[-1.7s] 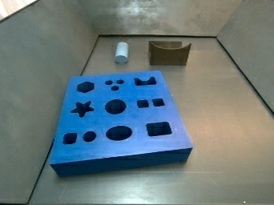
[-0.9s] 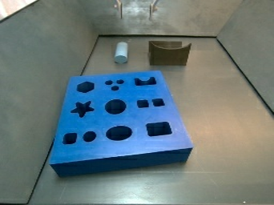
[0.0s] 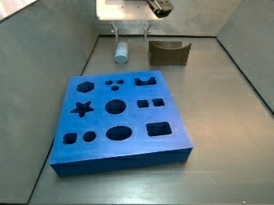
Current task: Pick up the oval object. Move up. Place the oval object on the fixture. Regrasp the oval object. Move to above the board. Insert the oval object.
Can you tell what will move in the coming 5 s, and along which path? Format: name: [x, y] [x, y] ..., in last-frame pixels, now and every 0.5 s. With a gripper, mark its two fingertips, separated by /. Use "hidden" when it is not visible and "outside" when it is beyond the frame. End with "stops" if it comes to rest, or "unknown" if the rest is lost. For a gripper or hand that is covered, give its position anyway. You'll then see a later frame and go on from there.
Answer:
light blue oval peg: [121, 53] [121, 53] [121, 53] [121, 53] [121, 53] [120, 53] [120, 53] [120, 49] [119, 38] [118, 24] [122, 12]
gripper: [144, 42]/[120, 42] [136, 46]/[114, 46] [135, 50]/[113, 49] [135, 50]/[113, 50] [134, 51]/[112, 51] [127, 50]/[117, 50] [127, 52]/[117, 51] [127, 48]/[117, 48] [126, 37]/[116, 37] [126, 23]/[115, 23] [126, 6]/[114, 6]

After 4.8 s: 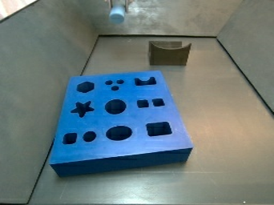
light blue oval peg: [117, 14] [128, 9] [138, 5] [148, 1] [156, 2] [163, 6] [169, 12] [171, 24] [170, 41] [170, 47] [170, 47]
gripper: [126, 12]/[114, 12] outside outside outside outside/[149, 2] [170, 3]/[157, 3] [178, 6]/[166, 6] [175, 34]/[163, 33] [174, 52]/[163, 52] [183, 44]/[159, 43] [187, 25]/[161, 25]

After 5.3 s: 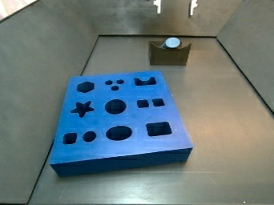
gripper: [190, 17]/[162, 16] [196, 1]/outside [195, 2]/outside [194, 0]/outside outside outside outside [186, 10]/[158, 9] [182, 30]/[156, 30] [180, 45]/[156, 45] [180, 46]/[156, 46]

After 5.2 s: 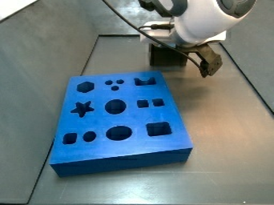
light blue oval peg: hidden [172, 25] [176, 5] hidden hidden hidden hidden hidden hidden hidden [113, 12]
gripper: [174, 45]/[163, 45] [179, 26]/[167, 26] [184, 6]/[171, 5] outside outside outside outside outside outside outside outside

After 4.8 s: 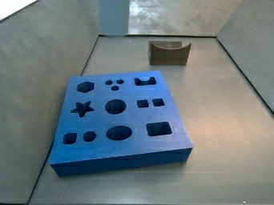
light blue oval peg: [113, 3] [112, 25] [110, 43] [109, 61] [107, 79] [111, 85] [115, 90] [118, 96] [116, 103] [112, 108] [112, 109]
gripper: outside [129, 13]/[100, 12] [131, 42]/[102, 43] [124, 63]/[96, 65] [124, 72]/[96, 74] [133, 77]/[108, 79] [136, 82]/[112, 84] [131, 91]/[106, 95] [128, 96]/[104, 99] [125, 102]/[100, 105] [124, 104]/[100, 106]

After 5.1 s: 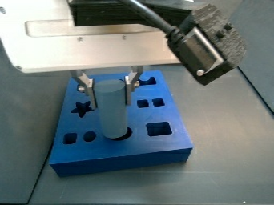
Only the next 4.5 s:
light blue oval peg: [113, 109] [112, 111] [112, 113] [114, 113] [118, 112] [116, 114] [110, 116] [109, 118] [108, 120] [107, 121]
blue board with shaped holes: [119, 121] [118, 121] [117, 122] [118, 121] [121, 119] [119, 116] [114, 114] [113, 114] [112, 115] [111, 114]
gripper: [125, 103]/[101, 105] [130, 103]/[106, 106] [126, 109]/[102, 111] [123, 109]/[100, 112] [127, 111]/[104, 114] [130, 111]/[108, 114] [122, 115]/[101, 117] [119, 118]/[98, 119] [120, 118]/[99, 120] [118, 120]/[98, 121]

